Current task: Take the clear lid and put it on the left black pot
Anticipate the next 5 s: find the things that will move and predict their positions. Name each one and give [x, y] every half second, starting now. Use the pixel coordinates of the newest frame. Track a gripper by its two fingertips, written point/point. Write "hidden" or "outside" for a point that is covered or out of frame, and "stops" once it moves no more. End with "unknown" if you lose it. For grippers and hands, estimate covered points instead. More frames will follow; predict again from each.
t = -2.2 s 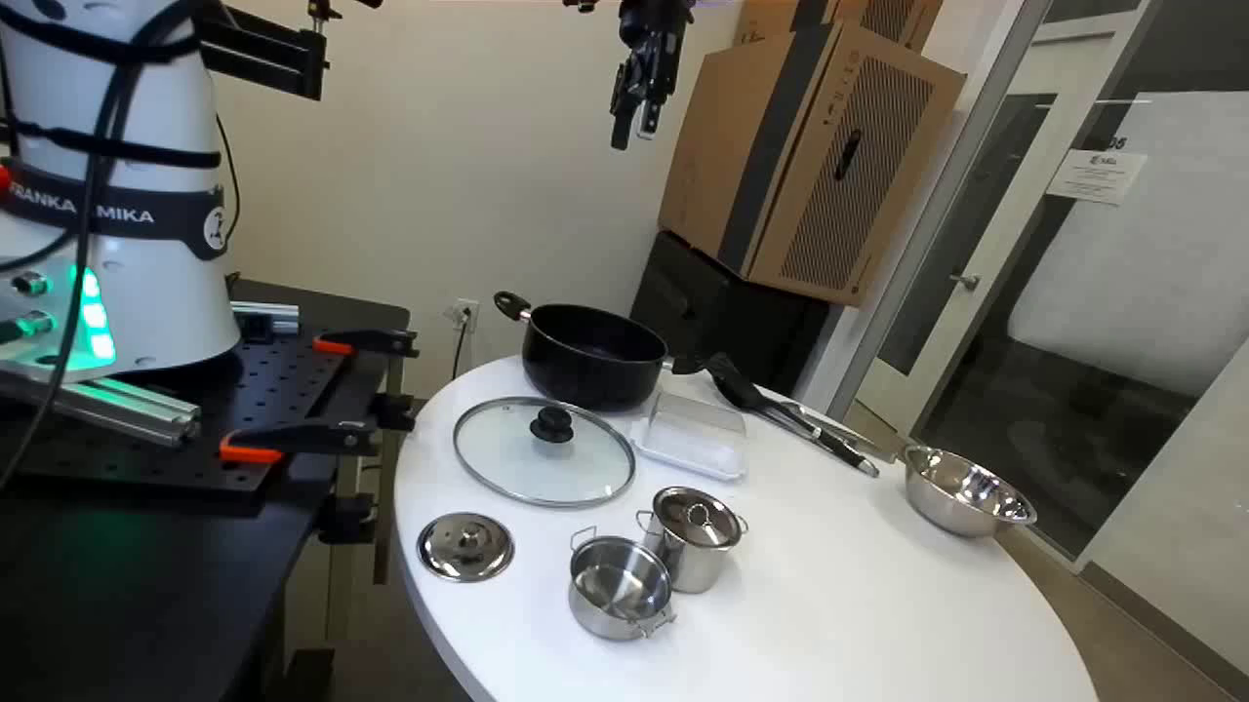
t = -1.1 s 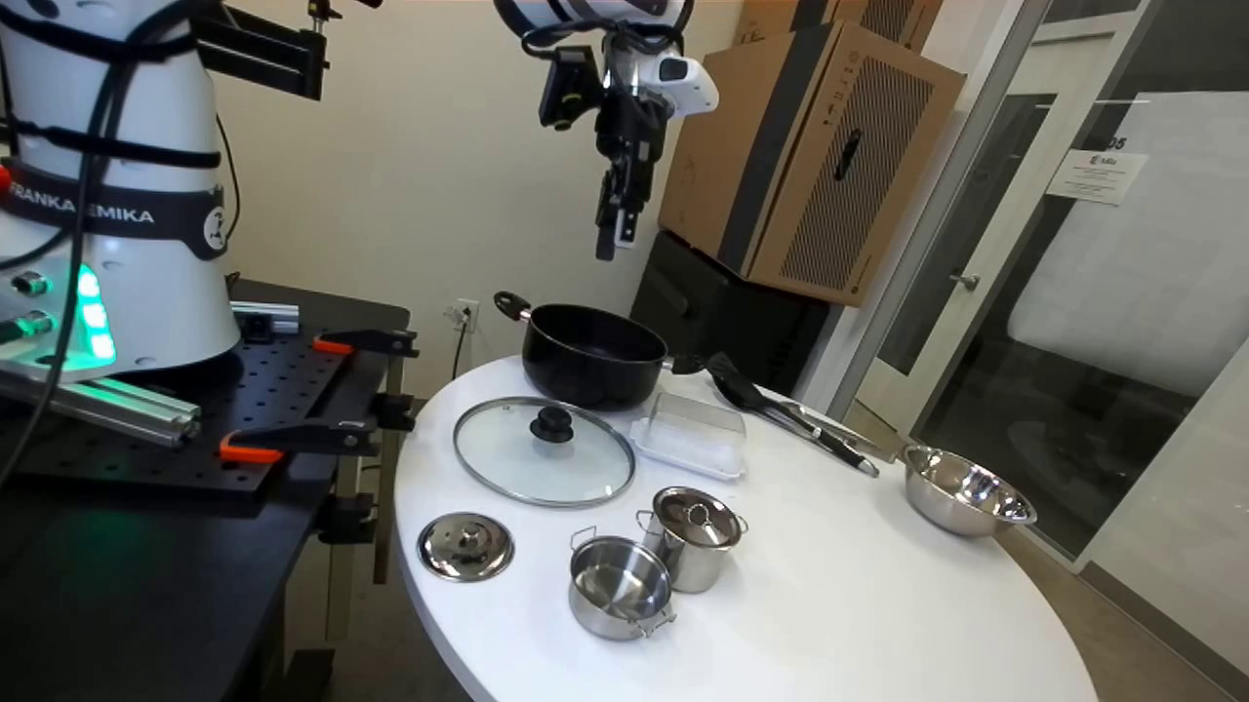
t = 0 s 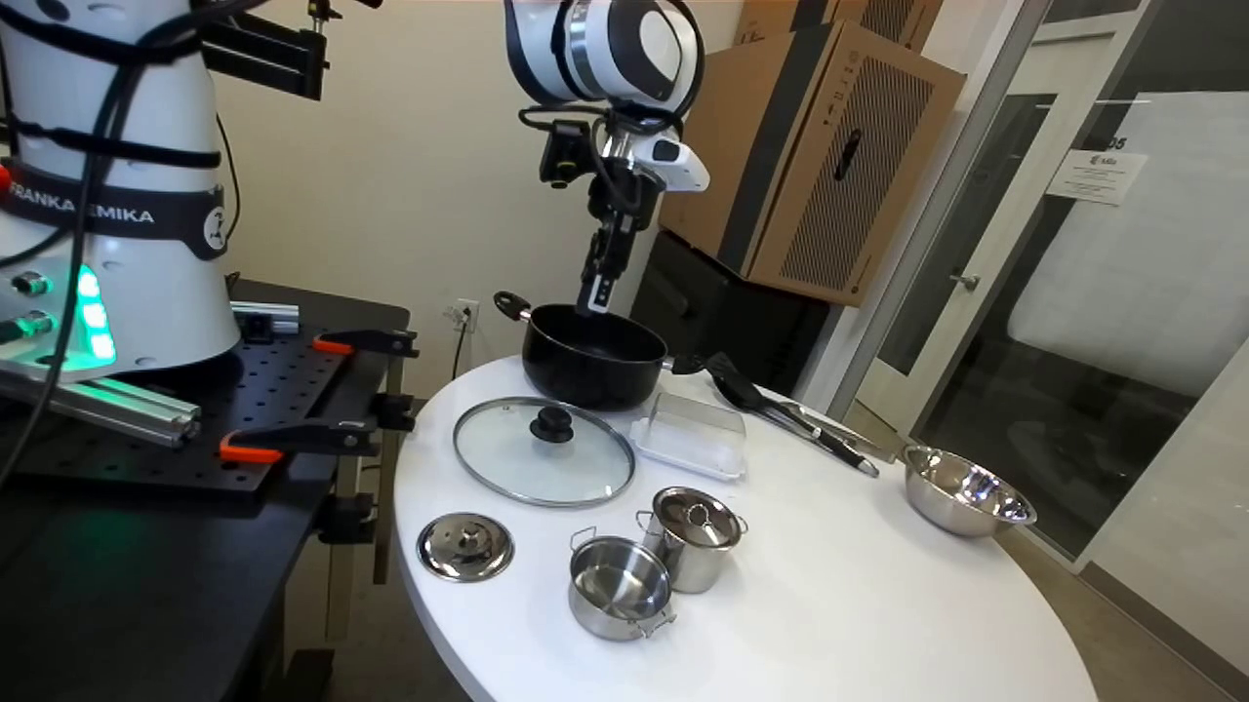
gripper: [600, 313]/[586, 316] [593, 362]/[581, 351] [560, 397]/[546, 377] [550, 402]/[534, 381] [563, 405]/[545, 385] [543, 417]/[527, 392] [551, 423]/[534, 397] [560, 425]/[542, 399] [566, 432]/[548, 404] stops

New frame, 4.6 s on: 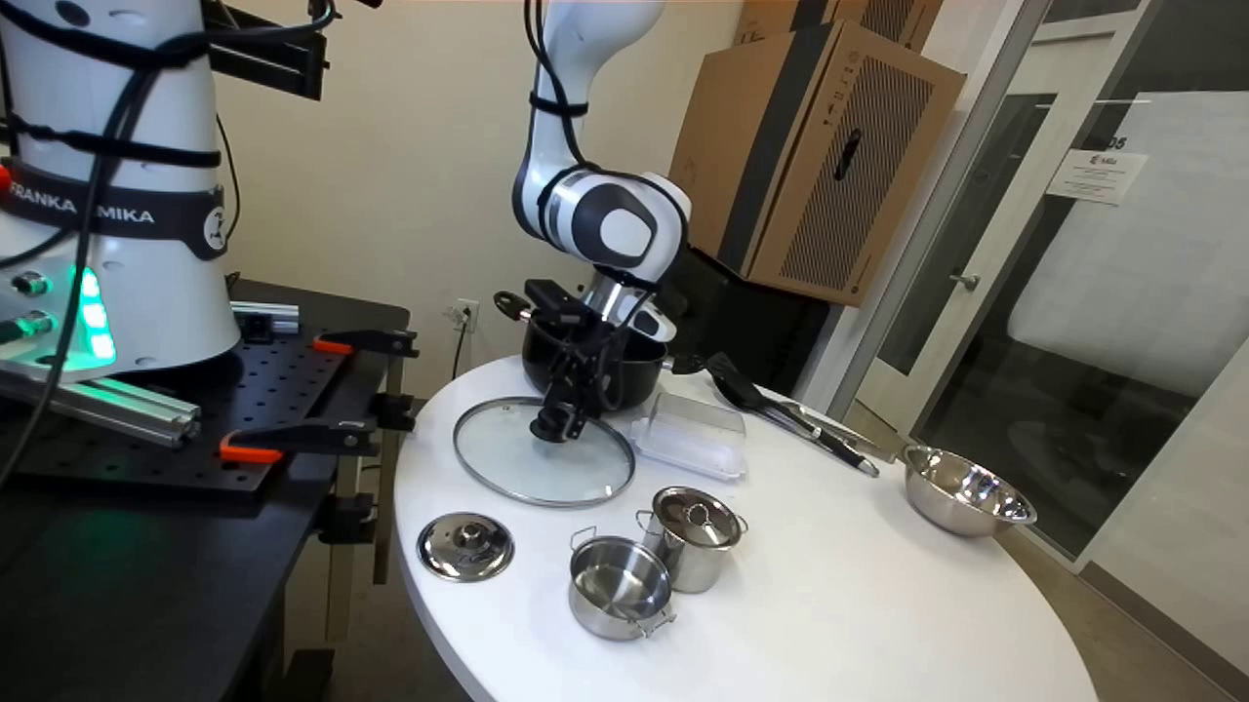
clear glass lid with black knob: [544, 450] [544, 450] [543, 449] [539, 447] [527, 444] [522, 443] [521, 443] [521, 441] [524, 441] [531, 430] [539, 415]
gripper: [569, 438]/[550, 409] [565, 439]/[549, 414] [567, 435]/[558, 420] [565, 435]/[556, 419] [550, 429]/[542, 413] [547, 427]/[535, 403] [537, 422]/[521, 391] [530, 424]/[520, 405] [531, 425]/[523, 408] [543, 416]/[533, 400] [549, 400]/[539, 384]

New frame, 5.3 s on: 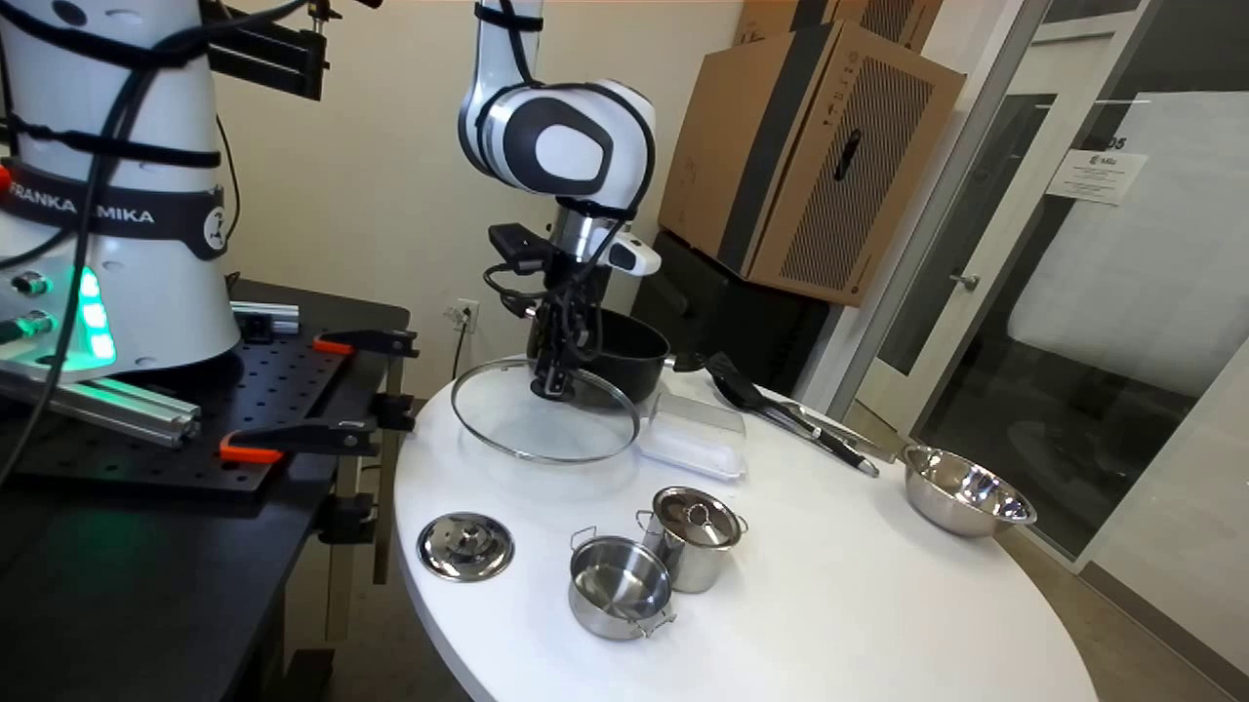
clear glass lid with black knob: [544, 408] [571, 389] [584, 369] [582, 355] [583, 342] [591, 333] [595, 329] stops
gripper: [554, 392]/[544, 376] [578, 372]/[568, 356] [592, 352]/[579, 339] [590, 340]/[577, 328] [591, 329]/[576, 318] [599, 320]/[584, 310] [604, 315]/[590, 306] [605, 310]/[591, 301] [609, 309]/[596, 301] stops

